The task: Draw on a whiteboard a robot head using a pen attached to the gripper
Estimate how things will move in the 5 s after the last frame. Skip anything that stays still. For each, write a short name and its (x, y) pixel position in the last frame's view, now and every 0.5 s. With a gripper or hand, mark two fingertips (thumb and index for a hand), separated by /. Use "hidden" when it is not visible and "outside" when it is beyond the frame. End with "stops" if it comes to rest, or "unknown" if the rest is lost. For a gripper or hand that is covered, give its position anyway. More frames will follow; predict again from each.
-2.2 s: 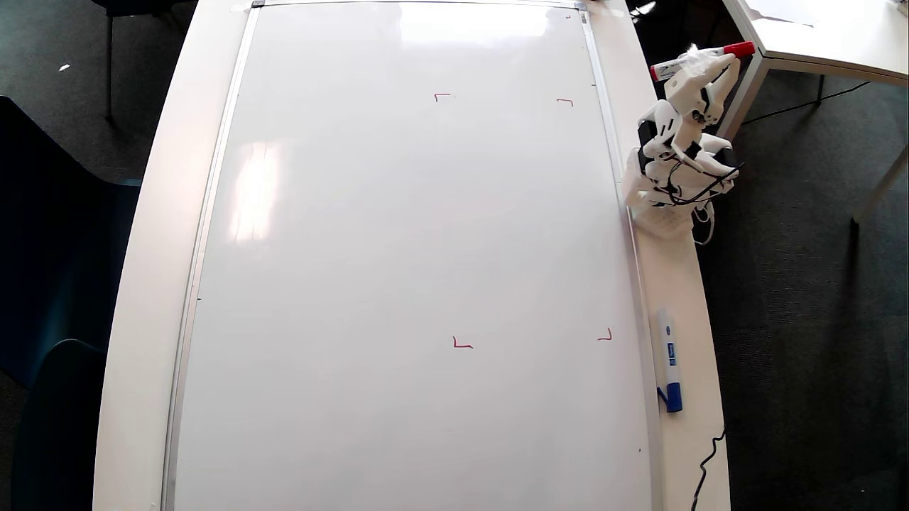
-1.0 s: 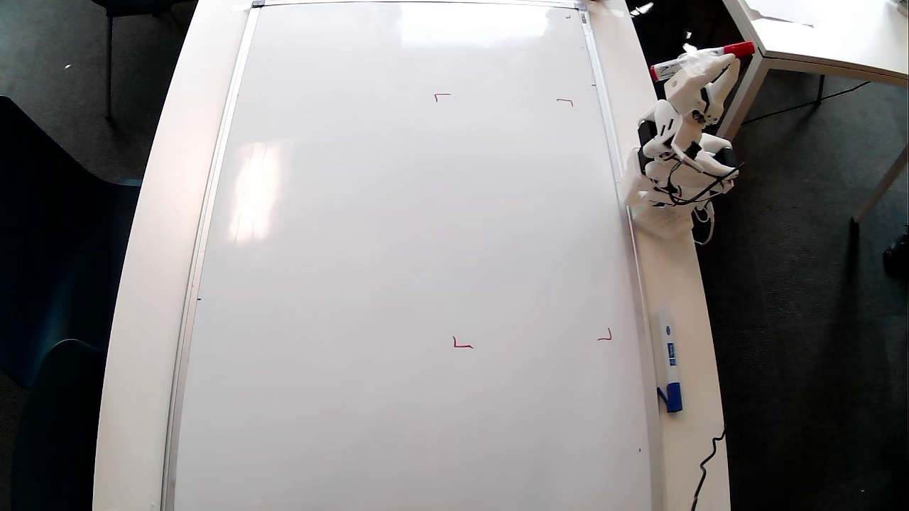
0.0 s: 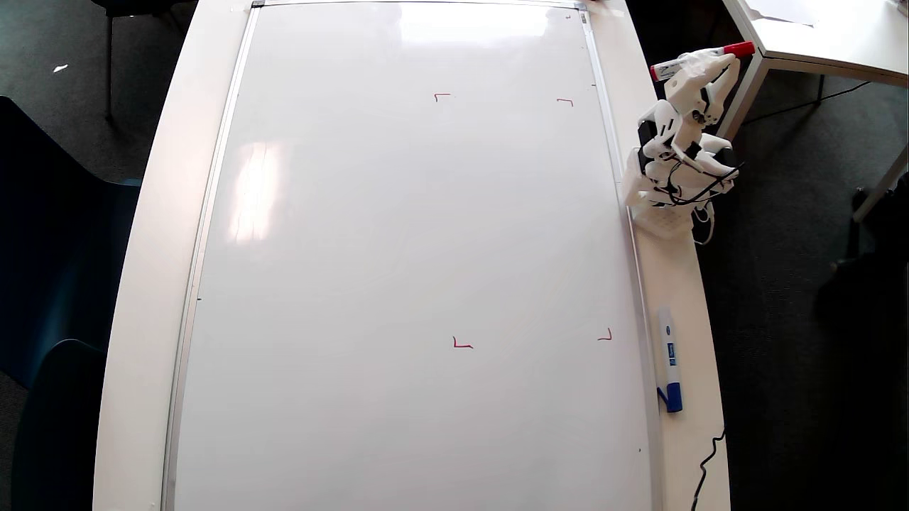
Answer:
red whiteboard marker: (699, 62) (699, 62) (699, 62) (699, 62) (699, 62) (699, 62) (685, 39) (663, 6) hidden (521, 79) (481, 171)
red marker cap: (739, 50) (758, 35) (778, 21) hidden hidden hidden hidden hidden hidden hidden hidden
hand on the left: outside outside (210, 21)/(205, 70) (209, 24)/(205, 70) (207, 26)/(206, 70) (207, 26)/(206, 70) (211, 25)/(209, 62) (216, 24)/(213, 50) outside outside outside
gripper: (734, 54)/(734, 54) (734, 54)/(734, 54) (734, 54)/(734, 54) (734, 54)/(734, 54) (734, 54)/(734, 54) (734, 54)/(734, 54) (732, 25)/(732, 25) outside (515, 8)/(515, 8) (479, 137)/(479, 137) (477, 217)/(477, 217)

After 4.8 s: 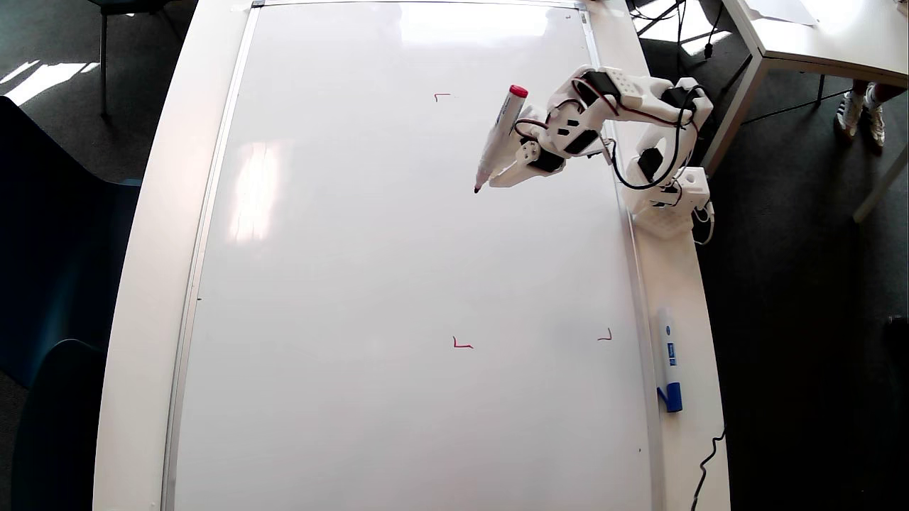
red whiteboard marker: (498, 138) (469, 195) (460, 215) (463, 229) (473, 229) (496, 227) (530, 225) (551, 217) (549, 192) (550, 185) (555, 191)
gripper: (489, 188)/(489, 188) (474, 243)/(474, 243) (466, 259)/(466, 259) (475, 264)/(475, 264) (486, 264)/(486, 265) (518, 259)/(518, 259) (551, 252)/(551, 252) (571, 244)/(571, 244) (564, 217)/(564, 217) (569, 210)/(568, 210) (571, 222)/(571, 222)

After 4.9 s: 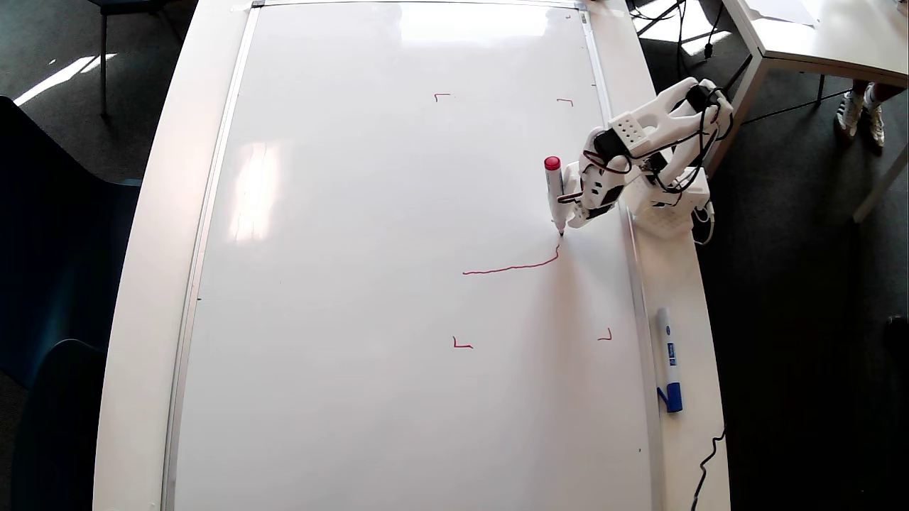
red whiteboard marker: (557, 196) (548, 173) (544, 149) (544, 127) (529, 114) (490, 108) (470, 127) (456, 153) (457, 194) (467, 218) (471, 210)
gripper: (574, 224)/(573, 224) (563, 203)/(562, 203) (560, 179)/(560, 179) (562, 160)/(562, 160) (543, 146)/(543, 146) (503, 142)/(503, 142) (470, 150)/(470, 150) (465, 185)/(464, 185) (472, 234)/(472, 234) (481, 257)/(480, 257) (492, 226)/(491, 226)

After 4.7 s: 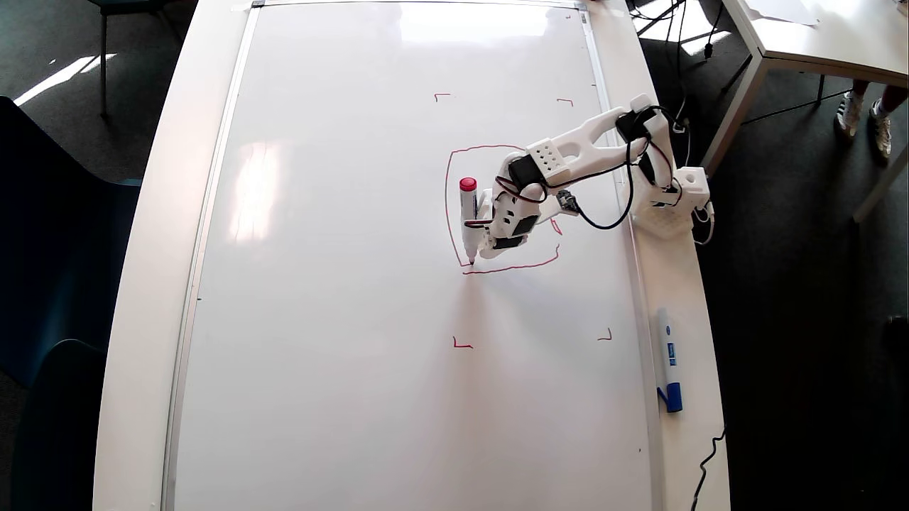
red whiteboard marker: (470, 220) (471, 203) (472, 185) (473, 176) (474, 179) (483, 204) (496, 201) (510, 197) (503, 172) (484, 172) (480, 168)
gripper: (486, 254)/(486, 254) (497, 218)/(497, 218) (495, 209)/(495, 209) (494, 213)/(494, 213) (493, 215)/(493, 215) (502, 238)/(502, 238) (516, 236)/(516, 236) (530, 230)/(530, 230) (522, 207)/(522, 207) (498, 208)/(498, 208) (494, 204)/(494, 204)

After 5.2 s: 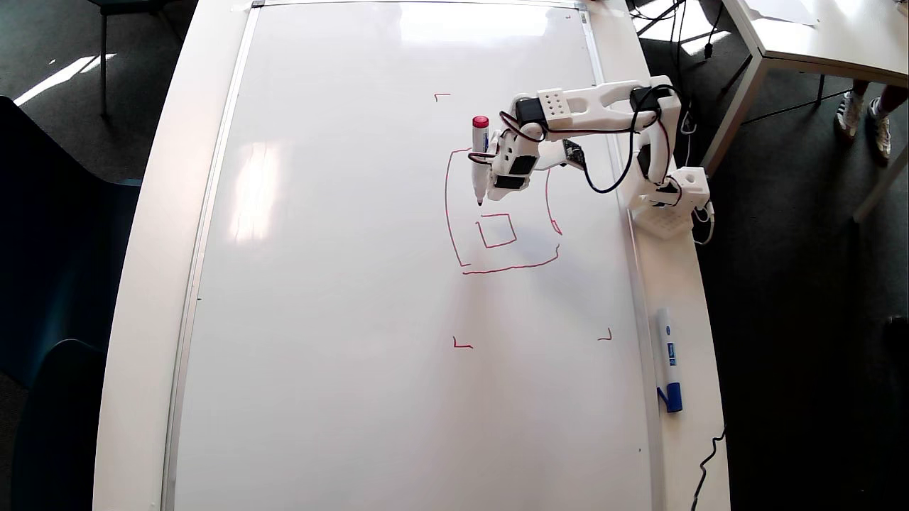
red whiteboard marker: (480, 159) (483, 138) (482, 143) (481, 149) (481, 142) (485, 135) (493, 132) (502, 138) (495, 148) (486, 152) (497, 155)
gripper: (493, 198)/(493, 198) (495, 177)/(495, 177) (494, 183)/(493, 183) (495, 187)/(495, 187) (495, 181)/(495, 181) (496, 165)/(496, 165) (511, 168)/(511, 168) (520, 177)/(520, 177) (509, 188)/(509, 188) (495, 188)/(495, 188) (501, 178)/(501, 178)

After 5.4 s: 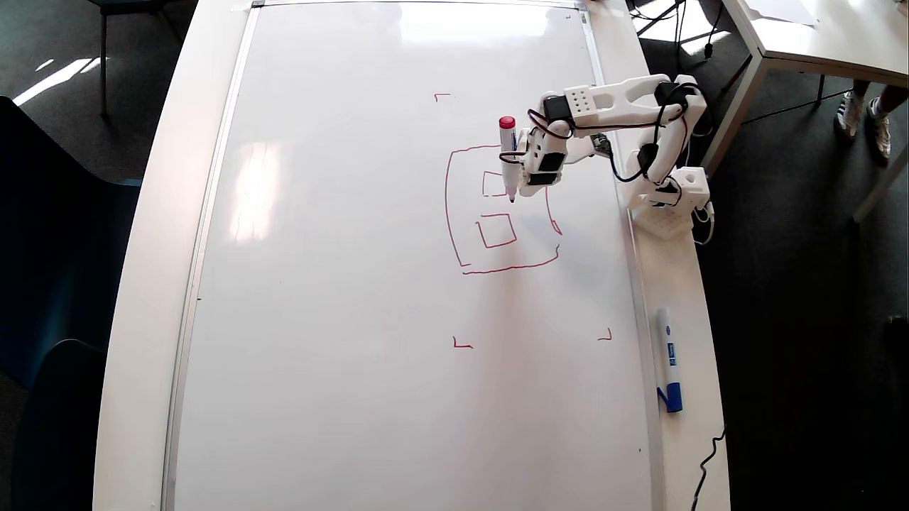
red whiteboard marker: (510, 158) (514, 163) (514, 166) (516, 166) (513, 164) (515, 159) (525, 157) (530, 161) (528, 167) (522, 169) (516, 166)
gripper: (524, 193)/(524, 193) (532, 197)/(532, 197) (531, 200)/(531, 200) (527, 201)/(527, 201) (524, 195)/(524, 195) (528, 193)/(528, 193) (542, 190)/(542, 190) (545, 196)/(545, 196) (547, 203)/(547, 203) (534, 203)/(533, 203) (527, 198)/(527, 198)

